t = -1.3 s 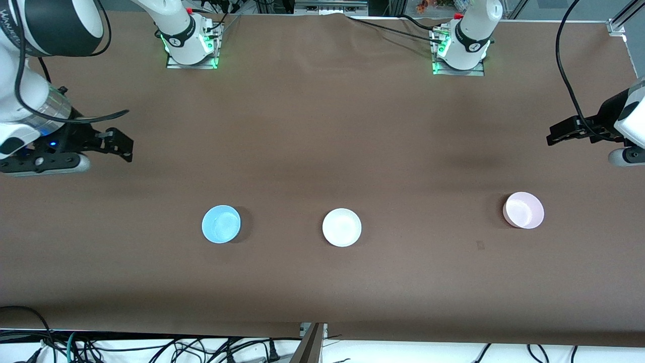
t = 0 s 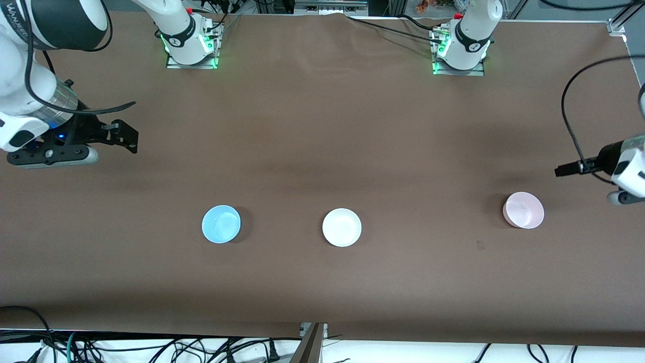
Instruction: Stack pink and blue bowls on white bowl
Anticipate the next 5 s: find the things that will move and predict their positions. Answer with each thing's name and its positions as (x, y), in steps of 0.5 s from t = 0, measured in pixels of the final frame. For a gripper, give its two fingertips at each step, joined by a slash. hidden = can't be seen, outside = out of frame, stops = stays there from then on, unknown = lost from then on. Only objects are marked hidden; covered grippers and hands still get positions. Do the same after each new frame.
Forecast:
pink bowl: (523, 210) (523, 210) (523, 210) (521, 210) (519, 211) (491, 218) (425, 223) (368, 223) (345, 223) stops
robot's left gripper: (557, 172)/(589, 166) (549, 200)/(574, 197) (535, 205)/(553, 204) (532, 208)/(542, 208) (537, 208)/(537, 208) (521, 218)/(522, 218) (434, 218)/(434, 218) (377, 218)/(378, 217) (360, 217)/(361, 216) (358, 215)/(359, 215) (354, 214)/(355, 214)
robot's right gripper: (94, 153)/(134, 150) (91, 157)/(131, 154) (91, 157)/(131, 154) (91, 157)/(131, 155) (91, 157)/(131, 155) (91, 158)/(131, 155) (98, 164)/(137, 161) (138, 191)/(171, 188) (177, 220)/(205, 216) (193, 221)/(210, 218) (204, 220)/(206, 219)

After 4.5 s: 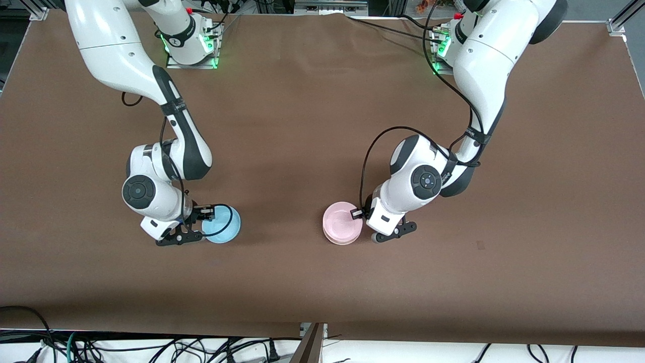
blue bowl: (221, 224) (222, 221) (229, 217) (283, 213) (332, 215) (344, 217) (342, 217) stops
robot's left gripper: (358, 215)/(359, 215) (354, 214)/(355, 214) (355, 224)/(367, 219) (423, 221)/(449, 209) (521, 186)/(556, 182) (540, 154)/(580, 151) stops
robot's right gripper: (194, 221)/(210, 218) (204, 220)/(206, 220) (209, 218)/(210, 218) (267, 209)/(268, 209) (323, 211)/(323, 211) (328, 211)/(329, 212) (326, 212)/(327, 212) (324, 213)/(324, 213) (318, 212)/(331, 217) (262, 218)/(290, 229) (163, 202)/(196, 207)

